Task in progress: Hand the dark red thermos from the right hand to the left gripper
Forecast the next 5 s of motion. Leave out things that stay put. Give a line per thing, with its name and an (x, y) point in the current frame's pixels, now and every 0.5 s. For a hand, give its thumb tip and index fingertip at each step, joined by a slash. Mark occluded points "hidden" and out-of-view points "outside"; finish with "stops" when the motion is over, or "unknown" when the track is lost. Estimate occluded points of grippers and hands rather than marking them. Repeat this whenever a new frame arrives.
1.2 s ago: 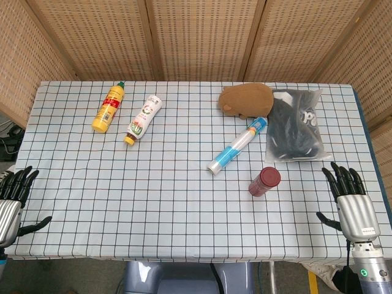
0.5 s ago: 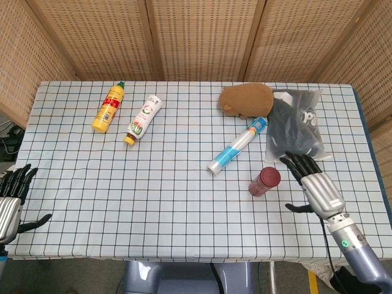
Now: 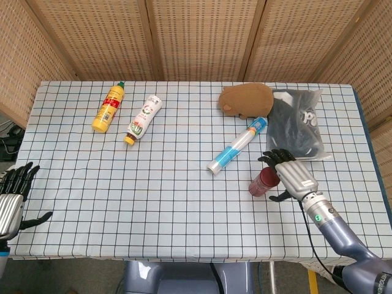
dark red thermos: (264, 182) (264, 182) (263, 182) (252, 176) (227, 166) (201, 164) (190, 165) (190, 165) (191, 166) (187, 164) (171, 163)
left robot hand: (52, 213)/(40, 166) (53, 211)/(40, 165) (53, 211)/(41, 165) (75, 207)/(68, 160) (127, 197)/(127, 149) (171, 190)/(173, 143) (192, 189)/(191, 145) (202, 188)/(200, 152) (199, 185)/(201, 165) (195, 182)/(198, 168) (185, 177)/(183, 170)
right robot hand: (269, 197)/(258, 159) (265, 195)/(257, 168) (260, 188)/(258, 173) (249, 183)/(247, 168) (224, 175)/(220, 159) (196, 174)/(192, 157) (185, 176)/(180, 159) (185, 177)/(179, 159) (187, 178)/(179, 155) (208, 174)/(187, 119) (268, 157)/(258, 105)

